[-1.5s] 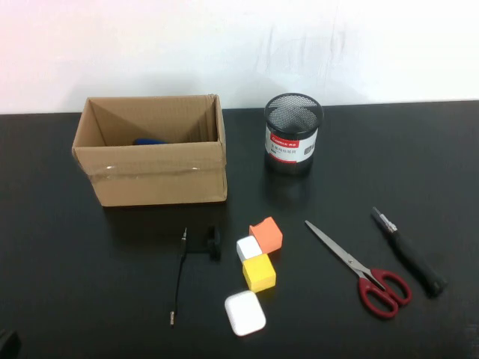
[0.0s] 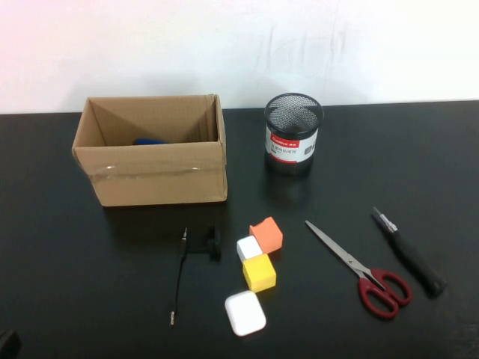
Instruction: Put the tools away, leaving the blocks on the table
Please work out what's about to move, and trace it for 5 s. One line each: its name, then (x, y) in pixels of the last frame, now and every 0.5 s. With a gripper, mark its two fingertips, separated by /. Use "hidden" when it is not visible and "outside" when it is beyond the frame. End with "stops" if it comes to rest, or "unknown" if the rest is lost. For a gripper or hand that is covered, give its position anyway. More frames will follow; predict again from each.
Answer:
black-handled screwdriver: (410, 253) (410, 253) (410, 253) (410, 253) (410, 253) (410, 253) (408, 248) (393, 143) (395, 80) (393, 91) (381, 120)
robot's right gripper: outside outside outside outside outside (426, 225)/(449, 215) (432, 237)/(433, 237) (418, 86)/(419, 85) (448, 56)/(448, 56) (396, 48)/(397, 48) (392, 114)/(392, 114)

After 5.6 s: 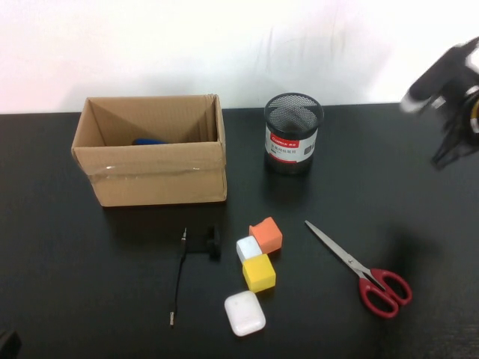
black-handled screwdriver: (458, 124) (355, 36) (320, 15) (308, 57) (296, 99) (292, 113) stops
red-handled scissors: (368, 277) (368, 277) (368, 277) (368, 277) (368, 277) (368, 277) (368, 277) (367, 278) (365, 280) (363, 282) (342, 231)
robot's right gripper: outside (378, 17)/(379, 17) outside (314, 34)/(316, 33) (313, 40)/(325, 34) (342, 23)/(357, 15) (374, 19)/(390, 7) outside (383, 200)/(400, 191) (352, 261)/(372, 244) (376, 207)/(376, 207)

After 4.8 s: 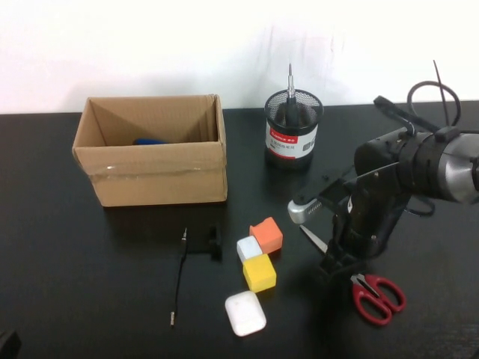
red-handled scissors: (362, 283) (312, 154) (229, 106) (165, 121) hidden hidden hidden hidden hidden hidden hidden
robot's right gripper: (368, 262)/(368, 262) (341, 76)/(341, 75) outside (155, 38)/(160, 24) outside outside (446, 83)/(446, 83) outside outside outside outside

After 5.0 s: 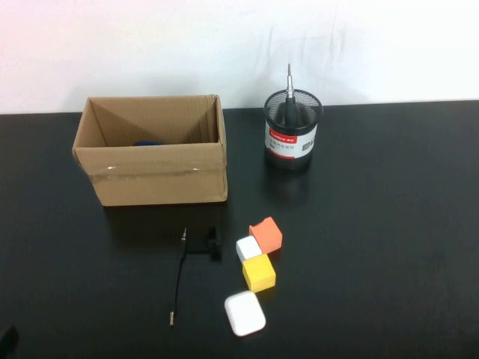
thin black metal-tipped tool: (178, 277) (178, 277) (178, 277) (178, 277) (178, 277) (177, 277) (174, 278) (177, 252) (245, 115) (283, 41) (277, 61)
robot's left gripper: (9, 339)/(9, 339) outside outside (105, 198)/(106, 198) (162, 246)/(185, 249) (175, 243)/(196, 246) (184, 247)/(194, 248) (181, 228)/(185, 229) (254, 22)/(259, 23) (319, 2)/(323, 4) (304, 36)/(308, 37)

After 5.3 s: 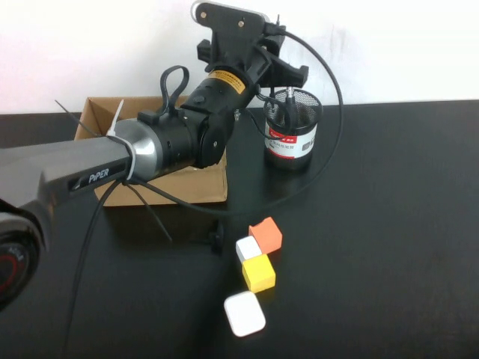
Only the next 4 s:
thin black metal-tipped tool: (273, 73) (284, 107) stops
robot's left gripper: (282, 30)/(286, 31) (276, 41)/(290, 43) (257, 6)/(259, 7) (162, 71)/(162, 71) (53, 219)/(53, 219) (42, 214)/(42, 214) outside outside outside

